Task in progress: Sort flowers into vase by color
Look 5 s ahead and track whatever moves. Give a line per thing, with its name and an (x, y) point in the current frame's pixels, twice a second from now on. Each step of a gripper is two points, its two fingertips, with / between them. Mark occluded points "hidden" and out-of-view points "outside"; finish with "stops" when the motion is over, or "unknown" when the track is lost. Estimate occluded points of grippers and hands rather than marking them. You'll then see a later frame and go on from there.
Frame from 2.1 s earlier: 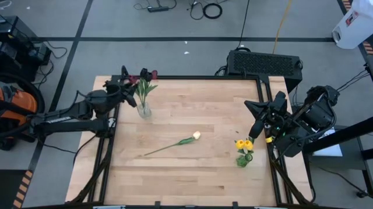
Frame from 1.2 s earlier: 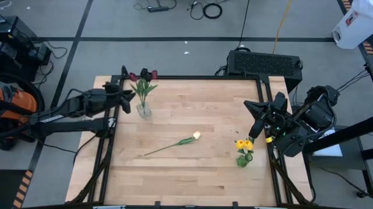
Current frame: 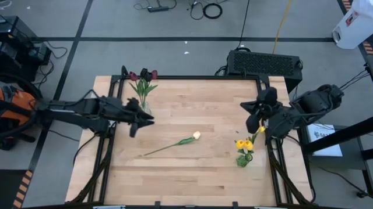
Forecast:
robot's left gripper: (154, 118)/(154, 122) (169, 126)/(170, 130) (187, 136)/(187, 140) (189, 138)/(190, 141) (187, 143)/(188, 146) (188, 143)/(188, 143) (196, 138)/(196, 138) (196, 138)/(196, 138) (189, 138)/(189, 142) (183, 140)/(182, 146) (181, 144)/(181, 144)
robot's right gripper: (240, 105)/(240, 105) (250, 106)/(250, 106) (251, 109)/(251, 109) (252, 111)/(252, 111) (252, 111)/(252, 111) (253, 110)/(253, 110) (251, 112)/(251, 112) (250, 134)/(250, 134) (245, 130)/(245, 130) (243, 127)/(243, 127) (243, 126)/(243, 126)

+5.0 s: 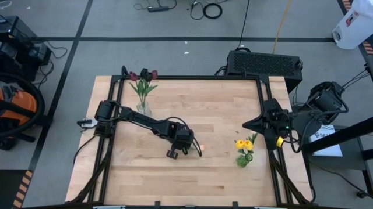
cream tulip with green stem: (185, 143) (192, 124) (199, 104) (203, 94) (202, 98) (200, 101) (200, 102) (201, 102) (208, 100) (237, 97) (247, 124)
robot's left gripper: (181, 144)/(181, 144) (192, 135)/(192, 135) (206, 103)/(206, 103) (205, 102)/(205, 102) (201, 108)/(201, 108) (201, 110)/(201, 110) (202, 111)/(202, 111) (202, 112)/(202, 113) (203, 111)/(201, 118) (197, 104)/(195, 112) (198, 107)/(196, 114)
robot's right gripper: (243, 126)/(243, 126) (243, 126)/(243, 126) (240, 122)/(240, 122) (224, 113)/(225, 111) (204, 117)/(208, 108) (198, 117)/(202, 108) (196, 114)/(198, 110) (196, 114)/(196, 114) (200, 114)/(200, 114) (230, 106)/(230, 106) (247, 138)/(247, 138)

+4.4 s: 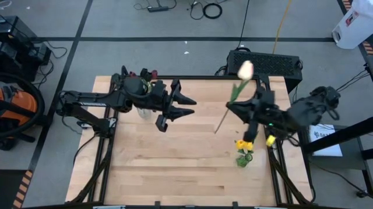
cream tulip with green stem: (235, 91) (245, 118) (255, 145) (256, 151) (256, 149) (256, 148) (253, 147) (251, 149) (252, 150) (252, 153) (252, 154)
robot's left gripper: (197, 103)/(194, 111) (198, 107)/(196, 114) (198, 107)/(196, 114) (198, 102)/(198, 109) (198, 96)/(198, 103) stops
robot's right gripper: (225, 105)/(225, 105) (244, 131)/(244, 131) (254, 160)/(254, 160) (252, 160)/(252, 160) (252, 158)/(252, 158) (254, 151)/(254, 151) (251, 149)/(251, 149) (251, 150)/(251, 150) (250, 153)/(251, 151) (251, 157)/(253, 151) (265, 165)/(266, 158)

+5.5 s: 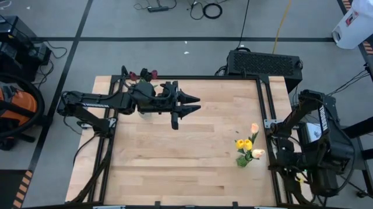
cream tulip with green stem: (253, 156) (253, 156) (253, 156) (253, 156) (253, 156) (253, 156) (253, 156) (253, 156) (253, 156) (253, 159) (256, 172)
green vase with yellow and peach tulips: (246, 150) (246, 150) (246, 150) (246, 150) (246, 150) (246, 150) (246, 150) (246, 150) (246, 150) (247, 152) (254, 165)
robot's left gripper: (200, 99)/(201, 106) (200, 100)/(200, 107) (200, 97)/(201, 104) (196, 98)/(196, 106) (178, 96)/(178, 104) (168, 105)/(169, 112) (159, 110)/(160, 116) (152, 113)/(152, 119) (146, 110)/(146, 116) (142, 110)/(141, 115) (143, 110)/(143, 116)
robot's right gripper: (269, 168)/(269, 167) (262, 118)/(262, 118) (249, 116)/(249, 116) (214, 107)/(214, 107) (211, 97)/(211, 97) (224, 94)/(224, 94) (230, 90)/(230, 90) (231, 90)/(231, 90) (234, 91)/(234, 91) (236, 97)/(236, 97) (236, 103)/(236, 103)

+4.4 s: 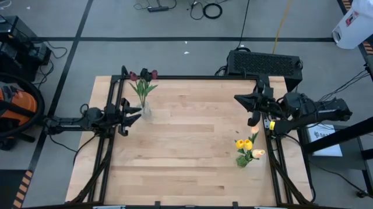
cream tulip with green stem: (253, 156) (256, 169) (258, 183) stops
green vase with yellow and peach tulips: (246, 150) (252, 162) (259, 175) stops
robot's right gripper: (234, 96)/(234, 96) (237, 101)/(237, 101) (239, 103)/(239, 103) (238, 105)/(238, 105) (230, 115)/(230, 115) (235, 122)/(235, 122) stops

